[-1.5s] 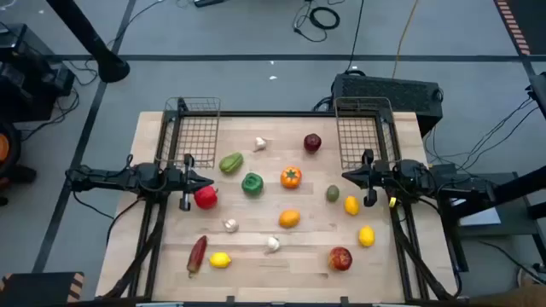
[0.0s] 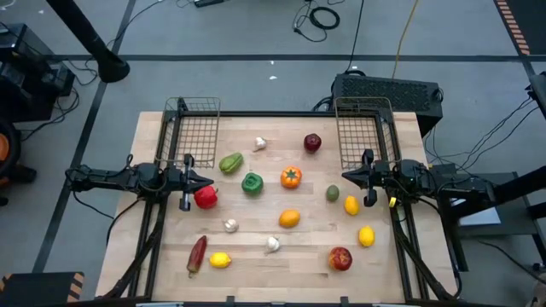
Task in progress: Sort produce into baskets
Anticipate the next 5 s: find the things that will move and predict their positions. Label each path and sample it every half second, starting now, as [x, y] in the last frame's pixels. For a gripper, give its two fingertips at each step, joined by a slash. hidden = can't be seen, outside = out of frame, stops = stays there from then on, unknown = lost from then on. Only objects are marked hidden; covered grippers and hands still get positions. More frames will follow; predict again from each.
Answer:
robot's left gripper: [214, 183]/[214, 184] [214, 183]/[214, 184] [214, 183]/[214, 184] [214, 183]/[214, 184] [214, 183]/[214, 184] [214, 183]/[214, 184] [214, 183]/[214, 184] [214, 183]/[214, 184] [204, 165]/[204, 165] [196, 144]/[196, 144] [233, 194]/[233, 194]

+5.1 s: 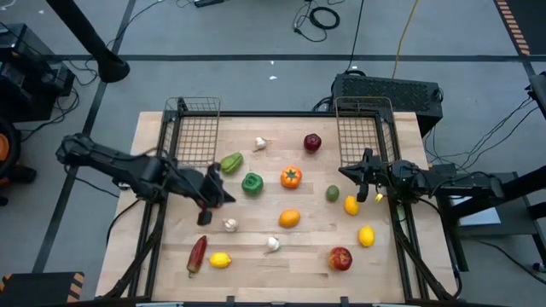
gold wire basket: [367, 134] [359, 139] [354, 142] [353, 142] [353, 142] [354, 141] [355, 136] stops
robot's left gripper: [235, 202]/[235, 202] [238, 205]/[238, 206] [229, 209]/[228, 214] [227, 211]/[227, 216] [229, 203]/[229, 207] [229, 203]/[229, 208] [229, 203]/[229, 208] [229, 203]/[230, 208] [229, 215]/[229, 220] [229, 228]/[228, 238] [227, 218]/[224, 232]
robot's right gripper: [338, 170]/[338, 170] [338, 180]/[338, 180] [341, 168]/[341, 168] [340, 162]/[340, 162] [336, 179]/[337, 174] [342, 173]/[343, 167] [347, 165]/[348, 162] [350, 167]/[357, 155] [321, 175]/[329, 157] [305, 223]/[301, 201] [304, 219]/[301, 196]

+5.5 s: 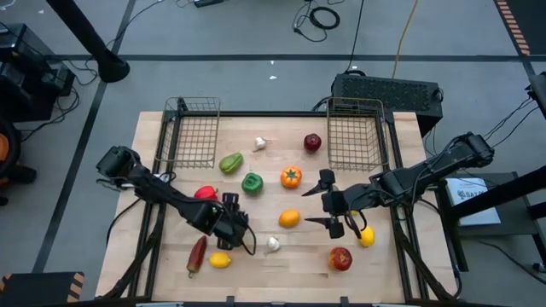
white garlic bulb: hidden [241, 211] [246, 203] [246, 200] [246, 199] [246, 199] [248, 200] [257, 203] [275, 211] [279, 209] [281, 207]
robot's left gripper: [241, 213]/[239, 227] [234, 213]/[231, 226] [241, 200]/[239, 213] [241, 195]/[241, 208] [238, 196]/[240, 208] [241, 195]/[241, 207] [241, 195]/[242, 201] [254, 207]/[254, 212] [271, 208]/[270, 215] [275, 206]/[275, 212] [277, 203]/[276, 210]
robot's right gripper: [305, 218]/[302, 196] [305, 216]/[303, 194] [305, 216]/[303, 194] [306, 215]/[305, 194] [306, 215]/[305, 194] [306, 216]/[305, 194] [306, 215]/[305, 194] [300, 218]/[299, 197] [285, 219]/[285, 198] [284, 224]/[284, 199] [280, 219]/[281, 194]

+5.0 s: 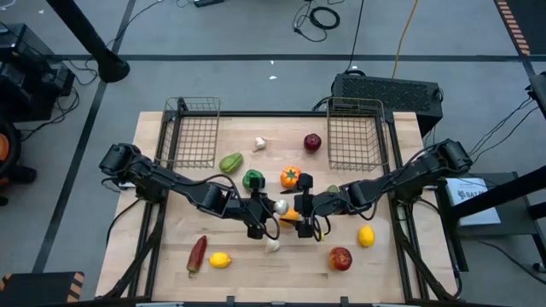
robot's left gripper: [277, 203]/[276, 210] [278, 203]/[277, 209] [278, 203]/[278, 209] [278, 203]/[278, 209] [276, 198]/[276, 212] [261, 179]/[264, 193] [255, 176]/[260, 189] [258, 192]/[261, 206] [257, 195]/[261, 209] [255, 190]/[259, 204] [258, 189]/[263, 203]
robot's right gripper: [280, 219]/[281, 194] [280, 218]/[281, 195] [280, 215]/[281, 198] [280, 214]/[281, 199] [282, 214]/[283, 200] [298, 192]/[301, 178] [341, 123]/[353, 115] [360, 119]/[371, 114] [356, 118]/[369, 114] [340, 126]/[353, 120] [325, 173]/[328, 160]

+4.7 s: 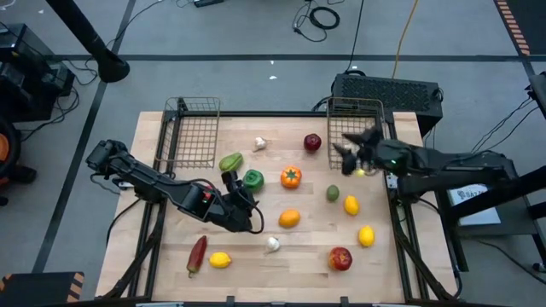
yellow lemon: [220, 260] [220, 260] [220, 260] [220, 260] [220, 259] [222, 253] [227, 245] [234, 223] [237, 199] [230, 178] [235, 170]
robot's left gripper: [255, 187]/[259, 201] [258, 227]/[261, 241] [234, 246]/[233, 262] [221, 256]/[221, 272] [218, 245]/[218, 268] [217, 243]/[217, 265] [225, 242]/[224, 257] [233, 235]/[232, 249] [231, 182]/[238, 196] [225, 166]/[234, 180] [249, 199]/[253, 216]
robot's right gripper: [332, 147]/[340, 137] [322, 184]/[324, 170] [318, 187]/[321, 172] stops

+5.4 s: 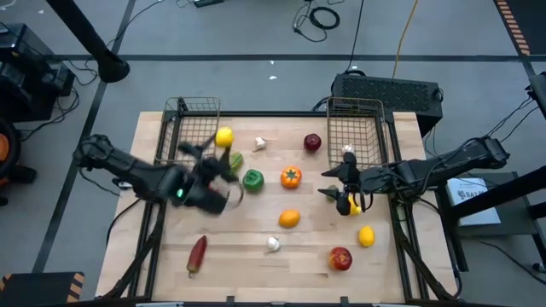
yellow lemon: [224, 137] [208, 115] [213, 111] [211, 111] [198, 119] [185, 128] stops
robot's left gripper: [217, 132]/[230, 142] [199, 113]/[209, 121] [201, 105]/[211, 113] [205, 109]/[214, 116] [204, 106]/[217, 116] [214, 116]/[226, 129] [240, 187]/[241, 206] [240, 204]/[242, 223] [236, 207]/[240, 226] [232, 214]/[234, 233] [231, 215]/[234, 234]
robot's right gripper: [318, 190]/[321, 176] [318, 191]/[320, 176] [318, 191]/[320, 176] [318, 191]/[320, 176] [319, 191]/[322, 177] [319, 191]/[322, 177] [313, 190]/[317, 176] [301, 192]/[303, 177] [282, 207]/[281, 189] [288, 182]/[288, 167] [297, 183]/[296, 173]

